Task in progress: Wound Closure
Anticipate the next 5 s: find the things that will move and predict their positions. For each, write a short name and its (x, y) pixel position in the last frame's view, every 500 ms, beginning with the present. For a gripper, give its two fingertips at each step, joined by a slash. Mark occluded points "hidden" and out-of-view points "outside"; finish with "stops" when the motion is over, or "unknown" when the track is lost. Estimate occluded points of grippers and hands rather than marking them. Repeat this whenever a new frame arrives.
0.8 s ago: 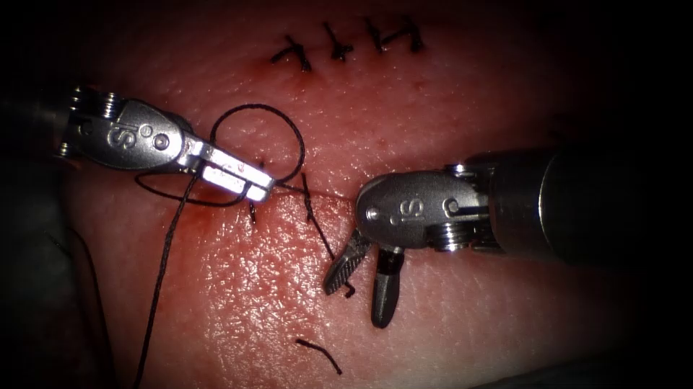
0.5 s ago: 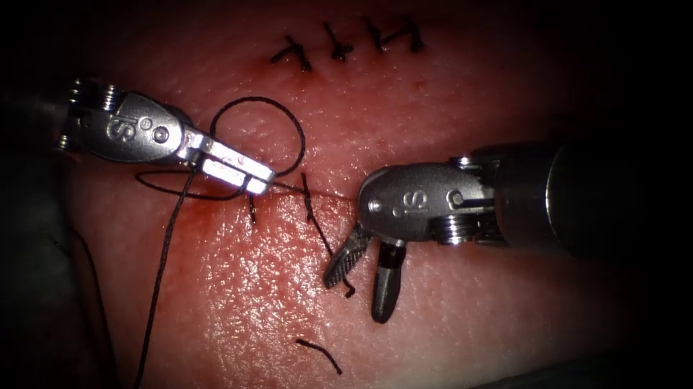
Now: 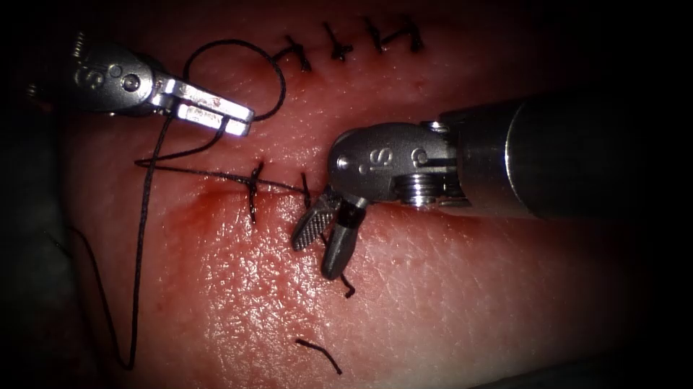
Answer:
black suture thread: (191, 191) (187, 177) (187, 179) (189, 187) (194, 204) (199, 221) (231, 223) (243, 238) (247, 243) (251, 244) (253, 246)
left gripper: (253, 115)/(247, 133) (245, 82)/(239, 100) (245, 85)/(242, 103) (240, 108)/(240, 126) (229, 163)/(230, 180) (218, 217)/(221, 234) (249, 216)/(253, 231) (274, 185)/(277, 199) (288, 176)/(290, 189) (300, 172)/(302, 186) (305, 177)/(307, 190)
right gripper: (297, 247)/(328, 278) (260, 268)/(265, 274) (192, 244)/(196, 251) (148, 210)/(151, 218) (140, 162)/(141, 170) (132, 113)/(132, 122) (195, 82)/(195, 91) (248, 101)/(250, 110) (285, 165)/(290, 172) (319, 237)/(327, 243) (328, 270)/(353, 284)

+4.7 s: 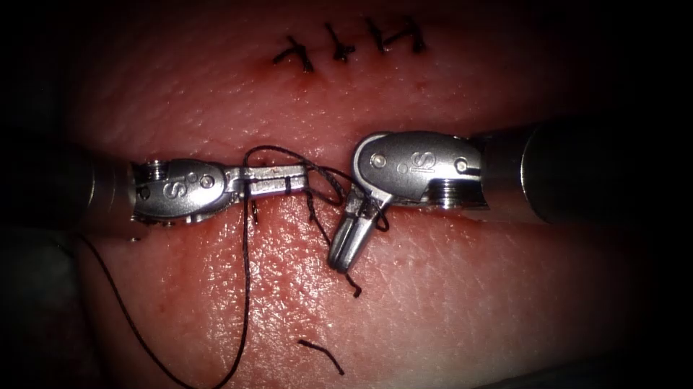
black suture thread: (252, 244) (253, 247) (254, 251) (258, 252) (258, 250) (260, 256) (258, 281) (266, 312) (270, 312) (273, 310) (275, 304)
left gripper: (304, 171)/(306, 185) (306, 180)/(308, 194) (307, 190)/(309, 203) (306, 197)/(307, 210) (303, 204)/(304, 217) (295, 254)/(295, 268) (280, 326)/(278, 340) outside outside outside outside
right gripper: (332, 266)/(342, 271) (325, 272)/(361, 292) (317, 279)/(379, 312) (337, 304)/(346, 310) (330, 276)/(340, 282) (318, 230)/(327, 237) (305, 164)/(315, 171) (292, 160)/(299, 166) (292, 129)/(297, 136) (292, 111)/(297, 119) (297, 100)/(301, 107)

